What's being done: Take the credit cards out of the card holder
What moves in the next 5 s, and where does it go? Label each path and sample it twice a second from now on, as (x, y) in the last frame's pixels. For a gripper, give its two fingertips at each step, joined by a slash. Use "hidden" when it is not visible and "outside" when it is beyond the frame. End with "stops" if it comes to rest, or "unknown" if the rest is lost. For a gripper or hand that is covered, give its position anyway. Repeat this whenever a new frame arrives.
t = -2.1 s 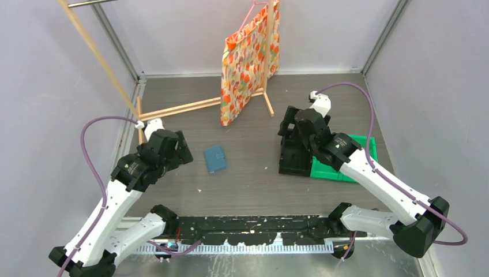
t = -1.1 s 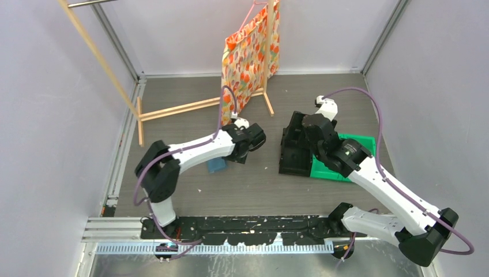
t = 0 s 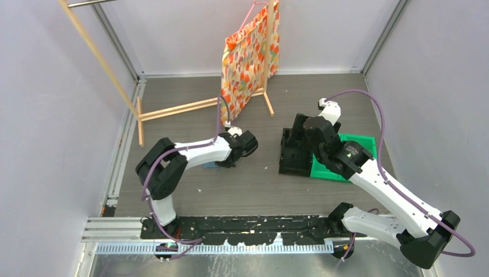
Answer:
blue card holder: (214, 157) (232, 158) (241, 164) (245, 168) (244, 171) (242, 169) (241, 164) (242, 161) (241, 147) (227, 152) (222, 152)
robot's left gripper: (220, 162)/(220, 163) (227, 162)/(227, 162) (236, 169)/(236, 169) (242, 165)/(242, 165) (238, 168)/(239, 168) (238, 166)/(238, 166) (238, 162)/(238, 162) (224, 165)/(239, 155) (205, 157)/(221, 169) (207, 156)/(220, 174) (216, 153)/(228, 173)
robot's right gripper: (292, 132)/(316, 137) (276, 139)/(297, 143) (248, 157)/(260, 156) (242, 158)/(247, 158) (243, 161)/(253, 161) (241, 181)/(254, 174) (240, 175)/(250, 170) (248, 169)/(249, 169) (244, 154)/(246, 154) (231, 153)/(232, 155) (223, 155)/(225, 157)

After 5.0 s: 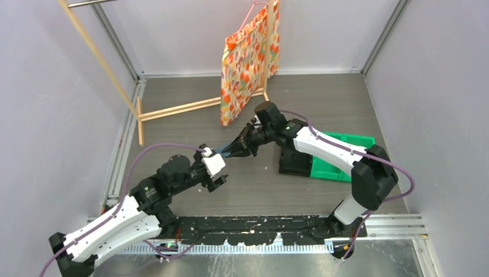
blue card holder: (222, 152) hidden (215, 154) (219, 160) (223, 163) (227, 163) (226, 163) (225, 162) (224, 162) (225, 166) (223, 171)
robot's left gripper: (216, 154)/(228, 173) (218, 155)/(220, 157) (213, 153)/(215, 154) (217, 158)/(219, 157) (221, 161)/(223, 161) (226, 160)/(227, 160) (225, 161)/(227, 160) (225, 160)/(226, 160) (223, 160)/(225, 160) (222, 164)/(224, 163) (222, 169)/(223, 168)
robot's right gripper: (224, 154)/(225, 156) (219, 157)/(220, 159) (226, 146)/(239, 161) (245, 157)/(257, 157) (246, 155)/(255, 154) (234, 168)/(244, 164) (230, 168)/(240, 163) (229, 162)/(234, 160) (231, 160)/(231, 160) (238, 153)/(238, 153) (257, 156)/(259, 156)

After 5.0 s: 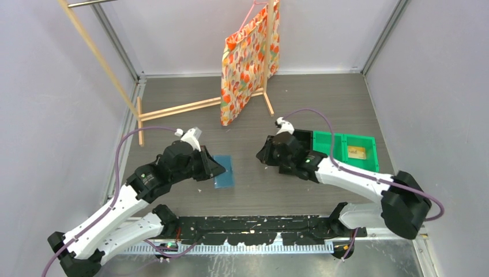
blue card holder: (223, 171) (225, 172) (224, 171) (223, 171) (222, 171) (222, 170) (230, 173) (247, 177) (249, 173) (253, 167) (254, 166)
robot's left gripper: (222, 169)/(223, 169) (223, 170)/(225, 169) (223, 169)/(225, 169) (223, 169)/(225, 168) (221, 168)/(223, 168) (220, 168)/(222, 168) (221, 167)/(222, 167) (208, 176)/(226, 169) (214, 184)/(230, 178) (221, 185)/(236, 178) (230, 171)/(245, 165)
robot's right gripper: (257, 156)/(261, 156) (236, 151)/(249, 152) (230, 167)/(242, 167) (232, 167)/(235, 168) (233, 170)/(236, 170) (230, 171)/(234, 172) (235, 169)/(235, 169) (248, 173)/(248, 173) (250, 168)/(250, 168) (262, 164)/(262, 164) (263, 164)/(263, 164)

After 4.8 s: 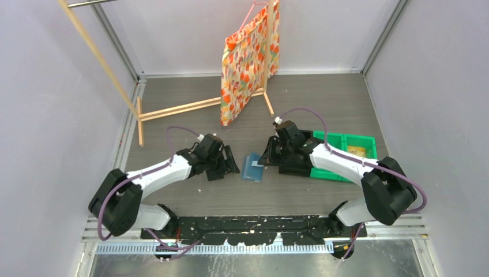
blue card holder: (253, 167) (257, 165) (257, 166) (257, 168) (258, 168) (264, 168) (240, 174) (225, 174) (237, 173) (234, 172) (232, 173)
robot's left gripper: (224, 176)/(239, 171) (235, 170)/(249, 164) (245, 171)/(260, 167) (247, 171)/(262, 168) (249, 171)/(263, 169) (248, 169)/(262, 167) (216, 170)/(230, 165) (199, 178)/(215, 172) (204, 180)/(220, 174) (212, 177)/(228, 171) (213, 176)/(229, 170)
robot's right gripper: (260, 163)/(260, 163) (270, 163)/(270, 163) (266, 163)/(277, 165) (261, 163)/(273, 165) (263, 163)/(271, 165) (268, 164)/(269, 164) (237, 170)/(237, 170) (235, 170)/(235, 170) (247, 177)/(247, 177) (241, 171)/(241, 171) (240, 173)/(240, 173)

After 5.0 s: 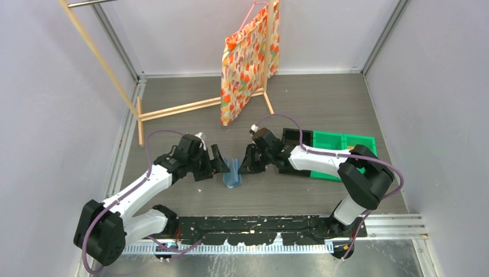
robot's left gripper: (213, 176)/(229, 170) (212, 158)/(229, 155) (222, 168)/(230, 166) (226, 169)/(234, 166) (226, 171)/(230, 171) (220, 177)/(221, 177) (223, 177)/(224, 177) (225, 177)/(226, 177) stops
robot's right gripper: (240, 173)/(240, 173) (240, 173)/(240, 173) (240, 173)/(240, 173) (240, 173)/(240, 173) (241, 174)/(242, 174) (248, 173)/(257, 173) (246, 167)/(253, 166) (235, 171)/(242, 172) (241, 175)/(249, 177) (241, 176)/(250, 177) (233, 176)/(242, 178)

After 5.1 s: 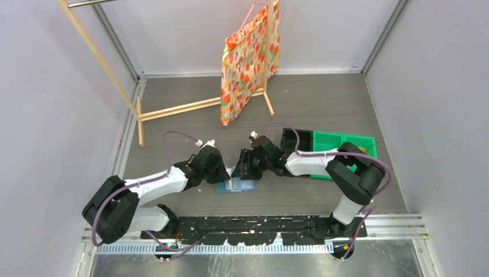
robot's left gripper: (226, 177)/(229, 176) (212, 175)/(219, 173) (212, 183)/(220, 180) (217, 182)/(218, 182) (217, 182)/(218, 182) (218, 183)/(218, 182) (218, 183)/(218, 183) (218, 183)/(218, 183) (217, 186)/(218, 185) (223, 186)/(224, 186) (222, 185)/(222, 185)
robot's right gripper: (232, 176)/(241, 178) (232, 176)/(240, 178) (229, 175)/(235, 176) (238, 169)/(245, 170) (248, 176)/(250, 176) (233, 181)/(233, 181) (251, 163)/(252, 163) (254, 178)/(256, 178) (250, 181)/(252, 181) (238, 180)/(241, 180) (232, 180)/(235, 179)

